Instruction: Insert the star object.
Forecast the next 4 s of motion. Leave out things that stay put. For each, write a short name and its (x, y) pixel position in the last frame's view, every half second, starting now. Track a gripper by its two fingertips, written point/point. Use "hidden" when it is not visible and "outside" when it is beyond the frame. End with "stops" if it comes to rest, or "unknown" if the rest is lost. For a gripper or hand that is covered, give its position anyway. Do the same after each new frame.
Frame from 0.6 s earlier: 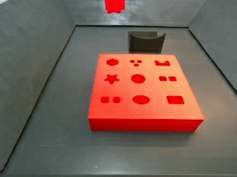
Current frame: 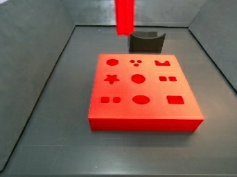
red star-shaped peg: (125, 10) (124, 25) (123, 40) (121, 51) (117, 55) (113, 60) (112, 63) (113, 66) (113, 69)
robot gripper: outside outside outside (114, 43)/(129, 50) (110, 47)/(126, 54) (106, 52)/(122, 58) (105, 55)/(121, 61) (106, 58)/(121, 64) (106, 61)/(121, 67)

